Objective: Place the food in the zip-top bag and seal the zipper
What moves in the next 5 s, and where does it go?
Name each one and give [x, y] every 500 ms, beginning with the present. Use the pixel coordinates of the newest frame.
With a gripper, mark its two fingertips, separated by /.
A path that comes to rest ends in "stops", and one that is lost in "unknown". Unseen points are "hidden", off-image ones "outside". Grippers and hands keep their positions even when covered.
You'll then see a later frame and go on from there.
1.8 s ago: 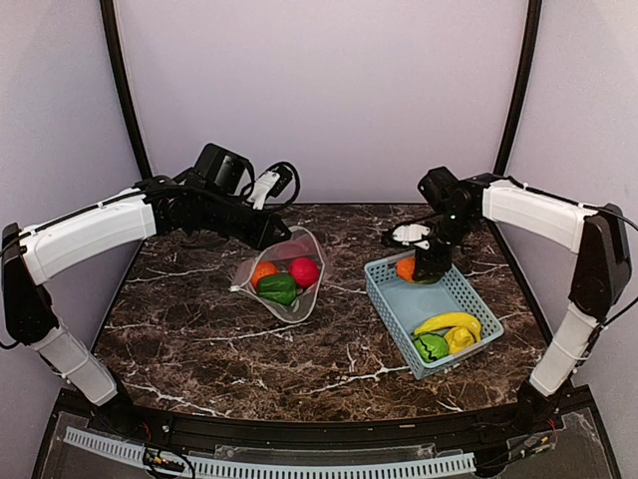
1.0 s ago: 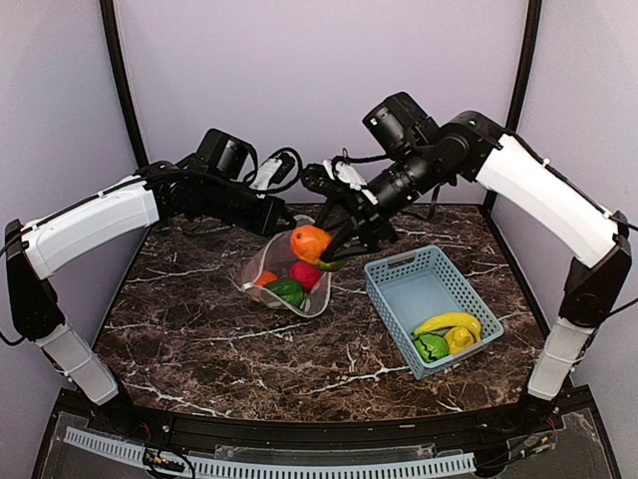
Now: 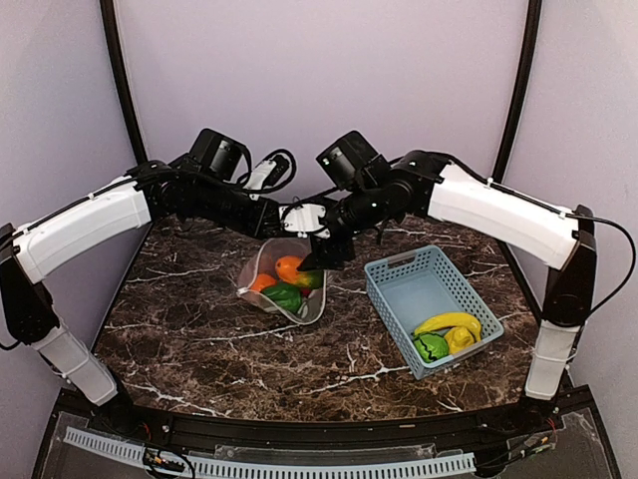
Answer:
clear dotted zip-top bag: [285, 278] [283, 276] [283, 278] [283, 284] [285, 294] [287, 291] [292, 289] [294, 293] stops
orange and green mango: [298, 272] [302, 308] hidden hidden [310, 308] [312, 307] [314, 314] [316, 319] stops
round orange fruit: [263, 286] [261, 286] [259, 287] [257, 299] [257, 325] stops
green bell pepper: [282, 297] hidden [276, 296] [277, 305] [282, 323] [283, 322] [285, 326] stops
red apple: [306, 284] hidden [297, 278] [298, 285] [302, 298] stops
robot's left gripper: [289, 229]/[289, 229] [288, 231]/[289, 231] [288, 230]/[288, 230] [287, 233]/[288, 233] [283, 230]/[284, 230] [283, 231]/[284, 231] [288, 237]/[289, 238] [288, 248]/[289, 248] [283, 247]/[284, 247] stops
robot's right gripper: [300, 271]/[295, 234] [296, 328]/[281, 292] [318, 336]/[306, 310] [307, 311]/[307, 311] [307, 279]/[306, 276] [344, 247]/[342, 223] [421, 269]/[425, 244] [445, 305]/[450, 282] [447, 322]/[450, 302] [448, 324]/[451, 306] [447, 320]/[449, 308]

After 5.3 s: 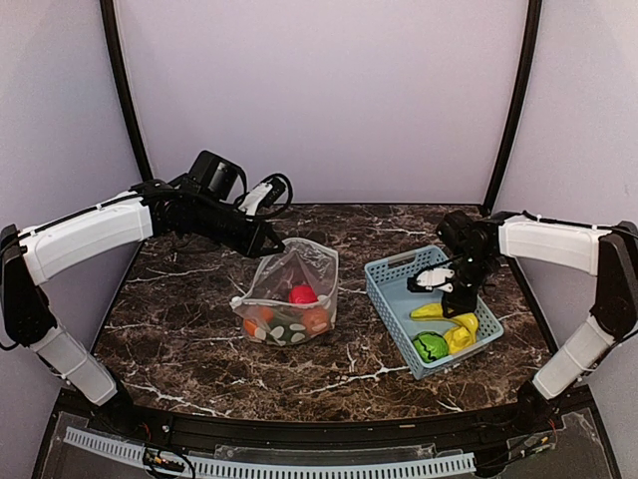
clear dotted zip-top bag: [291, 294] [293, 294] [298, 292] [302, 299] [302, 303] [303, 304] [304, 304] [299, 303] [301, 302] [301, 296] [300, 295]
yellow banana bunch: [448, 316] [433, 262] [372, 238] [311, 231] [301, 279] [303, 295] hidden hidden [300, 300] [300, 296] [302, 295]
round orange fruit: [258, 322] [258, 321] [259, 319] [260, 323] [260, 323] [260, 321] [261, 315] [273, 307] stops
green bell pepper: [285, 330] [286, 330] [288, 328] [290, 331] [290, 331] [291, 329] [292, 326] hidden [297, 318] stops
red apple: [302, 298] [302, 298] [303, 298] [305, 299] [305, 300] hidden hidden hidden hidden [306, 284] [306, 284]
robot's left gripper: [282, 248]/[282, 249] [284, 249]/[285, 249] [293, 245]/[294, 245] [301, 252]/[302, 252] [302, 254]/[302, 254] [302, 255]/[303, 255] [304, 254]/[305, 254] [306, 255]/[306, 255] [304, 254]/[304, 254] [306, 251]/[307, 251] [308, 251]/[308, 251]
robot's right gripper: [447, 315]/[448, 305] [434, 260]/[436, 249] [376, 236]/[375, 222] [307, 228]/[305, 213] [312, 284]/[308, 270] [310, 291]/[306, 277] [304, 300]/[298, 287] [306, 307]/[294, 285] [313, 285]/[304, 251] [341, 328]/[326, 293] [344, 334]/[335, 317]

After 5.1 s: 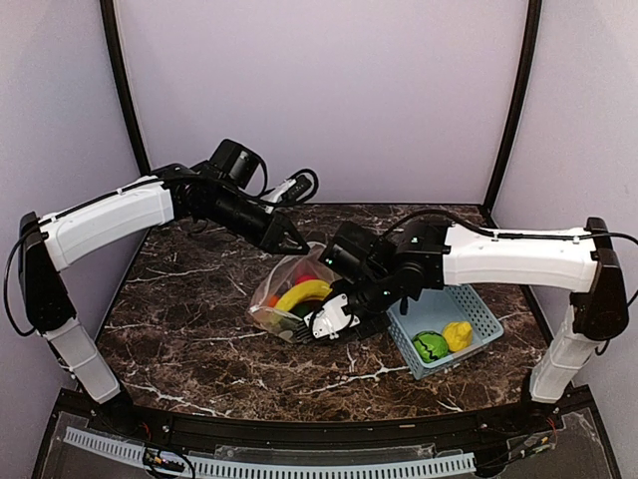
clear dotted zip-top bag: [300, 295] [300, 307] [302, 310] [304, 313] [303, 315] [303, 315] [306, 310] [306, 310] [307, 312] [309, 308] [308, 307]
orange and green mango: hidden [319, 332] [322, 339] [326, 345] [326, 346] [328, 345] [330, 342] [330, 342] [331, 341] stops
yellow banana bunch: [302, 295] [297, 310] [299, 314] [301, 317] [300, 318] [298, 318] [298, 313] stops
yellow lemon-like fruit: [457, 336] [457, 336] [457, 336] [457, 336] [457, 336] [457, 336] [455, 329] [450, 306] [418, 226] [358, 240] [322, 290]
round orange fruit: [276, 304] [270, 340] [270, 346] [270, 351] [270, 352] [270, 352] [269, 351] [269, 351] [269, 350] [269, 347] [269, 344]
green bell pepper: [298, 315] [293, 345] [295, 351] [297, 356] [297, 357] [297, 356] [298, 352] [298, 352] [299, 351] [301, 347] [302, 344]
red apple: [306, 284] hidden hidden hidden hidden hidden [327, 322] [327, 322] hidden [326, 316] hidden
robot's left gripper: [307, 251]/[308, 251] [308, 251]/[309, 251] [307, 257]/[308, 257] [309, 261]/[309, 262] [308, 269]/[308, 269] [300, 256]/[301, 256] [302, 253]/[302, 254] [302, 253]/[302, 254] [304, 257]/[304, 257] [308, 248]/[309, 248] [307, 250]/[307, 251]
robot's right gripper: [341, 327]/[336, 317] [321, 295]/[321, 294] [334, 306]/[325, 278] [415, 298]/[414, 273] [447, 316]/[450, 295] [462, 339]/[466, 317] [462, 336]/[466, 319] [459, 311]/[463, 300] [433, 229]/[435, 217] [372, 232]/[369, 219] [333, 294]/[329, 280]

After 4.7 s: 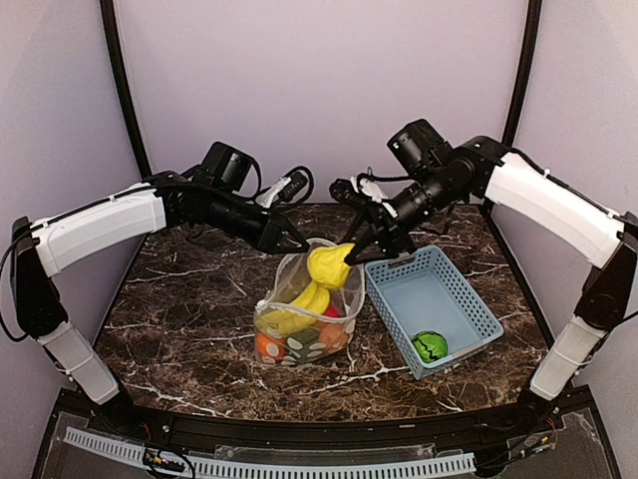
yellow lemon-like fruit: [329, 266] [317, 305] [304, 331] [304, 332] [304, 332] stops
robot's left gripper: [307, 249]/[308, 249] [307, 251]/[307, 251] [307, 253]/[307, 253] [306, 256]/[307, 257] [308, 258]/[308, 258] [309, 263]/[309, 263] [308, 267]/[308, 268] stops
robot's right gripper: [348, 261]/[344, 248] [328, 307]/[325, 293] [317, 316]/[311, 297] [330, 290]/[325, 265] [389, 262]/[387, 238] [436, 285]/[438, 263] [449, 310]/[455, 278] [439, 337]/[442, 308] [434, 321]/[442, 290] [431, 312]/[435, 284] [428, 348]/[429, 324]

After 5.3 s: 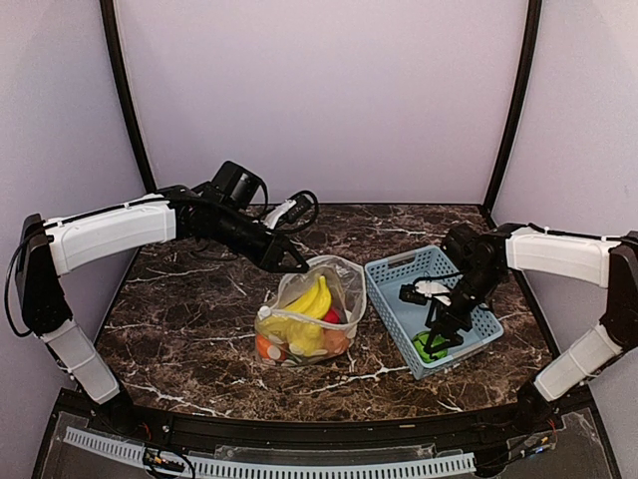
small green toy watermelon: [430, 347] [430, 347] [428, 344] [426, 334] [418, 299] [387, 258] [347, 242] [337, 277] [333, 281] [329, 288] [326, 294]
robot's right gripper: [427, 351]/[428, 326] [430, 358]/[432, 331] [431, 357]/[433, 333] [428, 352]/[431, 329] [422, 314]/[426, 289] [400, 243]/[400, 218] [359, 254]/[350, 225] [347, 294]/[338, 262] [342, 300]/[335, 268] [340, 307]/[332, 275] [332, 309]/[324, 277]

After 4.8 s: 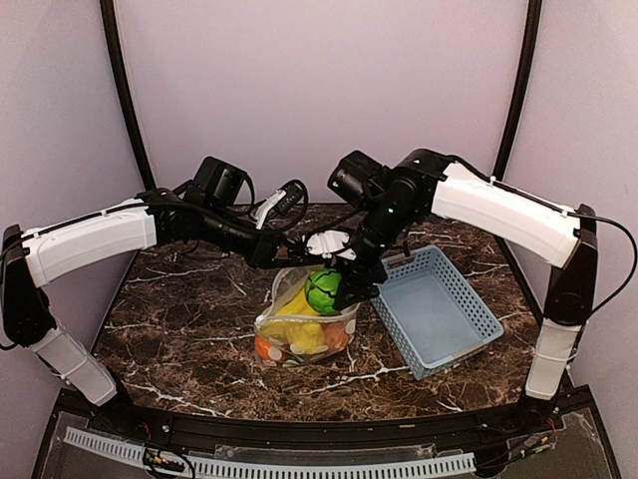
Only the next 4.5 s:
clear dotted zip-top bag: [307, 313] [309, 316] [311, 316] [313, 314] [315, 311] [316, 305] [312, 301] [313, 299] [313, 298] [326, 311]
orange and green mango: [334, 336] [336, 339] [338, 339] [338, 337] [337, 336] [333, 336] [330, 331] [331, 330] [332, 330] [355, 330]
yellow banana bunch: [295, 311] [294, 311] [294, 310] [294, 309] [294, 308] [294, 305] [292, 300] [293, 298] [293, 297] [331, 304]
small green toy watermelon: [327, 291] [327, 300] [330, 302] [332, 302] [332, 304] [325, 308] [321, 303] [322, 302] [323, 301] [330, 298]
round orange fruit: [269, 346] [270, 348] [271, 349] [272, 349] [272, 349] [270, 348] [269, 342] [270, 341] [270, 340] [306, 360]
green bell pepper: [301, 351] [302, 353] [302, 353] [302, 353] [302, 353] [300, 351] [298, 346] [299, 345] [299, 344] [336, 352]
robot's left gripper: [304, 262]/[304, 262] [304, 262]/[304, 262] [304, 262]/[304, 262] [304, 262]/[304, 262] [306, 268]/[307, 268] [307, 250]/[307, 251] [304, 248]/[304, 248] [307, 245]/[308, 245] [308, 245]/[308, 246] [311, 248]/[312, 248]
robot's right gripper: [336, 308]/[328, 275] [336, 318]/[328, 286] [342, 318]/[334, 283] [346, 312]/[337, 268] [368, 247]/[369, 201] [436, 171]/[465, 148] [408, 226]/[408, 203] [367, 303]/[358, 276] [372, 329]/[362, 304] [344, 279]/[344, 278]

